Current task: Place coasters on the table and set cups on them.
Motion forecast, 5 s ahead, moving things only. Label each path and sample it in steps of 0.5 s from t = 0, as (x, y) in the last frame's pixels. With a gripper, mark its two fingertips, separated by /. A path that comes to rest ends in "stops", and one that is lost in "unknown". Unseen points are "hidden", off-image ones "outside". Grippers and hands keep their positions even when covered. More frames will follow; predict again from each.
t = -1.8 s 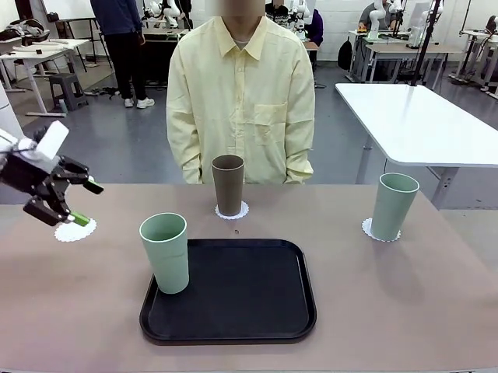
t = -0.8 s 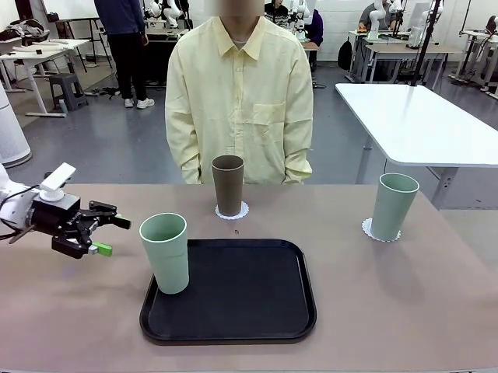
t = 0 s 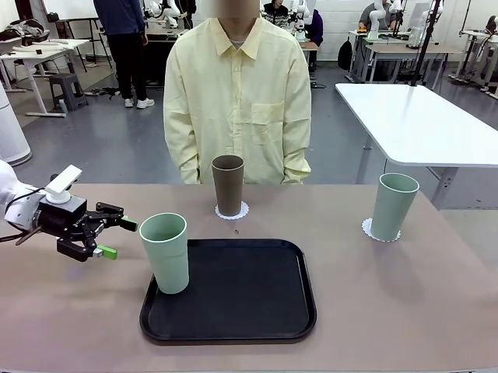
light green plastic cup: (166, 253) (166, 253) (166, 253) (166, 253) (166, 253) (167, 252) (169, 252) (165, 245) (132, 212) (83, 170) (56, 167)
robot's left gripper: (117, 256)/(137, 229) (127, 277)/(150, 248) (139, 266)/(159, 235) (147, 272)/(167, 242) (148, 281)/(168, 252) (155, 277)/(174, 249) (172, 275)/(185, 257) (173, 273)/(184, 258) (133, 237)/(151, 211) (88, 199)/(108, 176) (71, 195)/(86, 173)

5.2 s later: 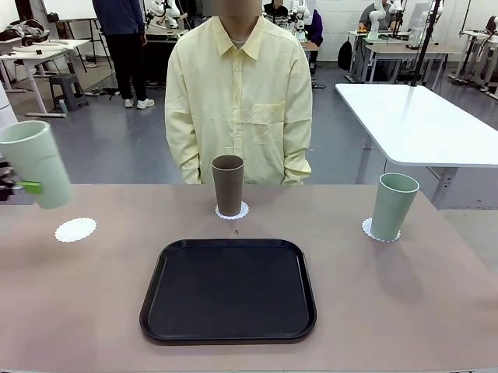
light green plastic cup: (35, 163) (10, 169) (32, 168) (36, 170) (57, 190) (62, 198) (61, 202) (60, 204) stops
robot's left gripper: (37, 189)/(50, 169) (16, 192)/(29, 175) (42, 189)/(52, 174) (44, 191)/(53, 175) (66, 210)/(74, 196) (65, 215)/(72, 199) (68, 221)/(76, 204) (67, 222)/(75, 205) (65, 225)/(75, 206) (60, 224)/(70, 205) (49, 230)/(60, 211)

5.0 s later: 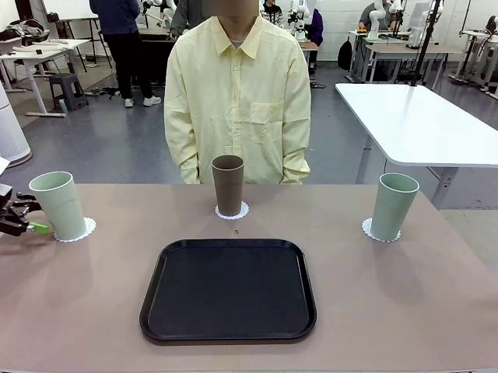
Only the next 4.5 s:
robot's left gripper: (49, 230)/(60, 211) (30, 224)/(37, 204) outside outside outside outside outside outside outside outside

